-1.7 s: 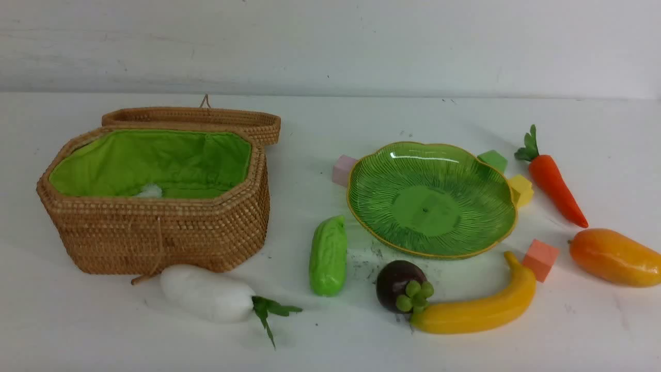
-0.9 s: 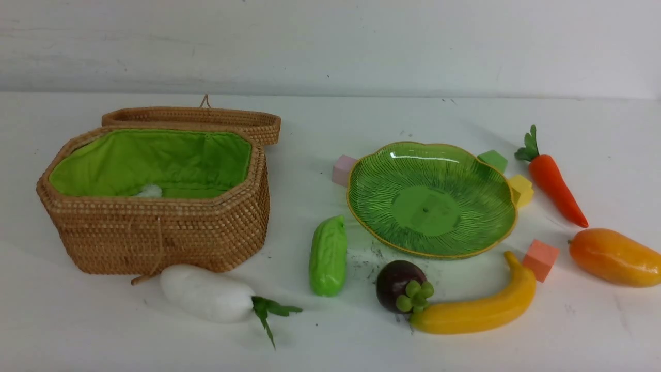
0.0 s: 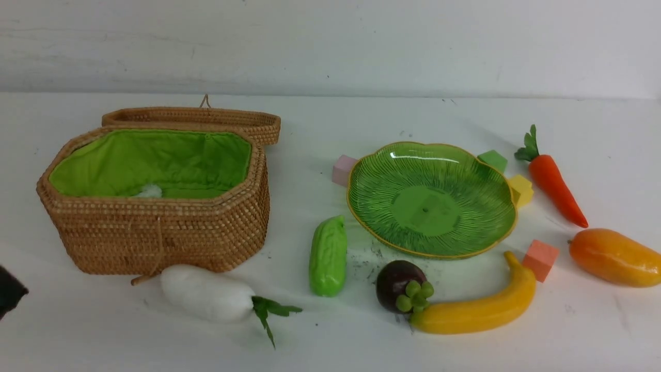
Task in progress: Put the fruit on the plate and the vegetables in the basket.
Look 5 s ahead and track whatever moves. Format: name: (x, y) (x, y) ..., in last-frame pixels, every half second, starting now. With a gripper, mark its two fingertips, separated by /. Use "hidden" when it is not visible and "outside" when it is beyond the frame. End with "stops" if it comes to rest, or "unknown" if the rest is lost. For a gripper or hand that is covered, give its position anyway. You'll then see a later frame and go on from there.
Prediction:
white radish with green leaves: (217, 297) (217, 297) (217, 297) (217, 297) (220, 292) (227, 281) (234, 270) (160, 141) (148, 152) (180, 184) (197, 190)
robot's left gripper: (14, 286)/(14, 286) (141, 285)/(141, 285) (158, 310)/(158, 310) (211, 309)/(211, 309) (225, 291)/(224, 333) (230, 291)/(222, 333) (259, 295)/(252, 342) (146, 88)/(163, 133) (128, 91)/(153, 147) (265, 203)/(274, 205) (326, 241)/(352, 253)

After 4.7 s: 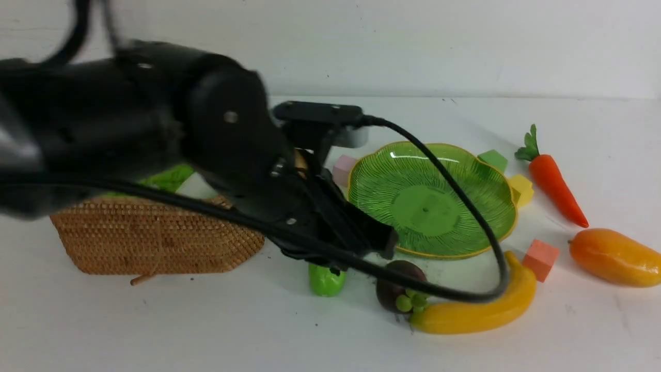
green cucumber: (328, 257) (327, 258) (326, 259) (324, 219) (228, 84) (168, 167) (155, 197) hidden hidden hidden hidden
robot's left gripper: (340, 259)/(340, 259) (314, 234)/(355, 255) (314, 253)/(348, 274) (311, 249)/(344, 270) (203, 71)/(227, 114) (135, 75)/(166, 125) (233, 125)/(243, 133) (382, 277)/(410, 308) (398, 256)/(437, 296) (394, 272)/(424, 305) (393, 296)/(393, 296)

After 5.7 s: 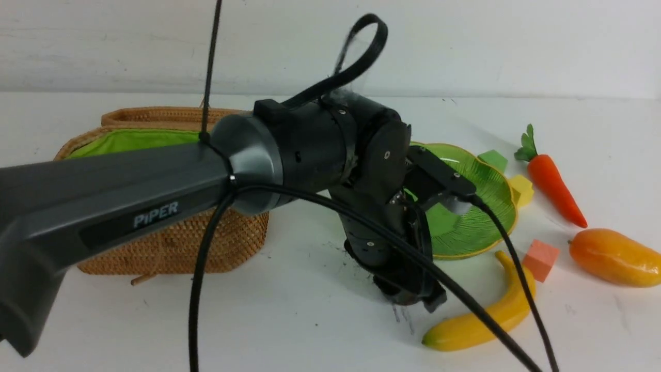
dark purple mangosteen: (403, 281) (403, 281) (405, 284) (401, 286) (406, 244) (437, 193) (437, 206) (451, 199) (446, 173) stops
orange carrot with green leaves: (550, 183) (550, 183) (545, 183) (537, 185) (545, 183) stops
robot's left gripper: (389, 276)/(407, 296) (395, 256)/(441, 289) (391, 271)/(435, 302) (383, 286)/(418, 312) (385, 235)/(424, 263) (415, 172)/(456, 194) (407, 151)/(440, 166) (308, 155)/(309, 155) (177, 294)/(177, 294) (166, 288)/(166, 288) (167, 295)/(167, 295)
robot's right gripper: outside outside outside outside outside outside outside (658, 270)/outside (529, 294)/(563, 299) (518, 287)/(563, 300) (485, 304)/(529, 320)

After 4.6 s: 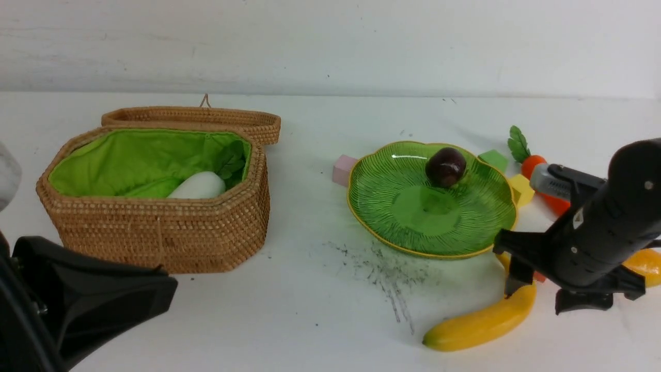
yellow banana: (491, 315) (502, 312) (514, 308) (499, 258) (467, 194) (436, 200) (431, 200) (427, 200) (427, 200) (425, 196) (422, 190)
orange mango: (616, 257) (616, 257) (616, 257) (616, 257) (616, 257) (616, 258) (619, 259) (619, 260) (579, 223) (482, 182) (439, 217)
robot's left gripper: (167, 289)/(167, 289) (167, 295)/(167, 295) (169, 298)/(169, 298) (182, 249)/(182, 249) (182, 252)/(182, 252) (187, 257)/(187, 257) (187, 284)/(187, 284) (187, 286)/(187, 286) (191, 274)/(191, 275) (196, 237)/(197, 237) (195, 246)/(196, 247)
robot's right gripper: (506, 287)/(552, 302) (487, 307)/(529, 321) (518, 355)/(549, 361) (489, 169)/(513, 181) (451, 161)/(495, 183) (600, 145)/(611, 141) (633, 226)/(659, 216) (590, 282)/(623, 260) (557, 231)/(598, 228) (403, 177)/(438, 169) (430, 166)/(469, 150)

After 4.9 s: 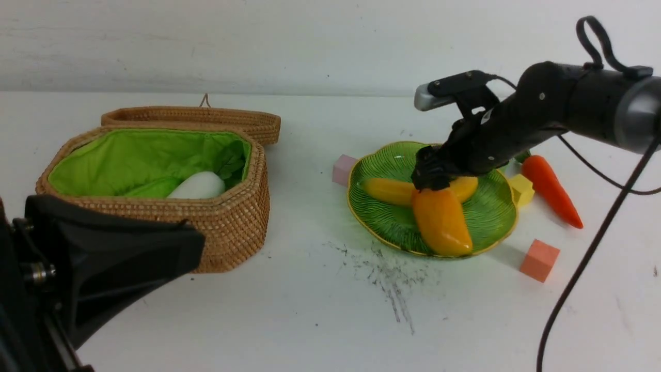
orange mango: (441, 217) (429, 215) (422, 213) stops
orange carrot with green leaves: (545, 183) (545, 183) (553, 181) (572, 177) (399, 57) (258, 105) (161, 183) hidden hidden hidden hidden
robot's left gripper: (195, 247)/(196, 247) (198, 211)/(198, 211) (198, 199)/(199, 200) (197, 225)/(199, 226) outside outside outside outside (115, 311)/(117, 313) (131, 341)/(133, 343) (131, 343)/(134, 346)
robot's right gripper: (415, 183)/(455, 167) (560, 157)/(594, 154) (545, 207)/(580, 208) (558, 211)/(578, 211) (430, 51)/(450, 46) (159, 108)/(178, 92) (141, 111)/(187, 77) (373, 83)/(375, 82) (593, 264)/(595, 263) (646, 347)/(649, 346) outside

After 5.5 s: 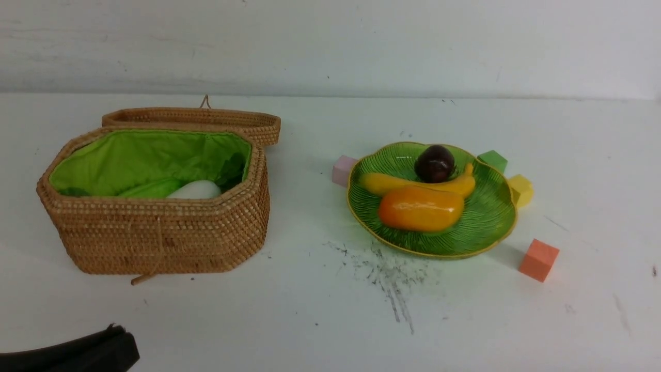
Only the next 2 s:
robot's left gripper: (130, 343)/(135, 347) (130, 343)/(135, 348) (128, 341)/(135, 347) outside outside

